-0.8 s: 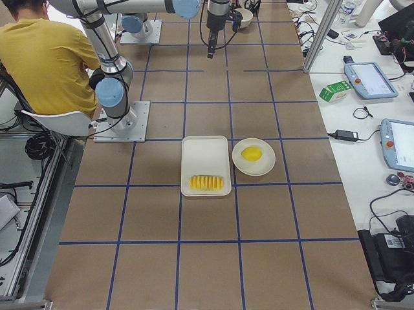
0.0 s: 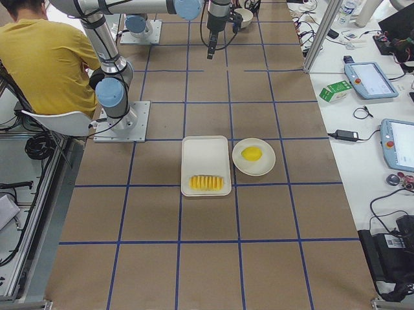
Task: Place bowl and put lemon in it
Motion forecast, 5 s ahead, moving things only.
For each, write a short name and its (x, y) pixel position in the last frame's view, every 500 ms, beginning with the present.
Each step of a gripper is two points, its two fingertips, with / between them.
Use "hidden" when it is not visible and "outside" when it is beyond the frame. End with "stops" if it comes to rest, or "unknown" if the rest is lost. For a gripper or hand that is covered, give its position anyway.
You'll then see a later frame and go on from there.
yellow lemon: (252, 154) (252, 154) (252, 154) (252, 154) (251, 154) (250, 150) (248, 138) (247, 126) (244, 111) (239, 89) (233, 66)
small white bowl: (241, 19) (241, 19) (241, 19) (241, 19) (242, 19) (242, 21) hidden hidden hidden hidden (232, 64)
left gripper (near arm): (210, 59)/(211, 52) (227, 85)/(228, 78) (244, 113)/(245, 105) (252, 136)/(253, 127) (256, 151)/(258, 142) (257, 155)/(258, 147) (255, 143)/(256, 135) (253, 131)/(254, 123) (249, 116)/(251, 109) (244, 93)/(245, 86) (239, 70)/(239, 64)
right gripper (far arm): outside outside (242, 15)/(243, 11) (242, 17)/(242, 13) (242, 17)/(242, 13) (241, 18)/(241, 16) (237, 32)/(238, 29) (234, 45)/(234, 43) (231, 55)/(232, 52) outside outside

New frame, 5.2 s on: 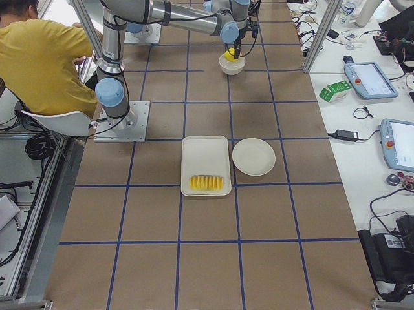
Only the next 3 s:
yellow lemon: (231, 56) (230, 58) (229, 60) (229, 62) (233, 64) stops

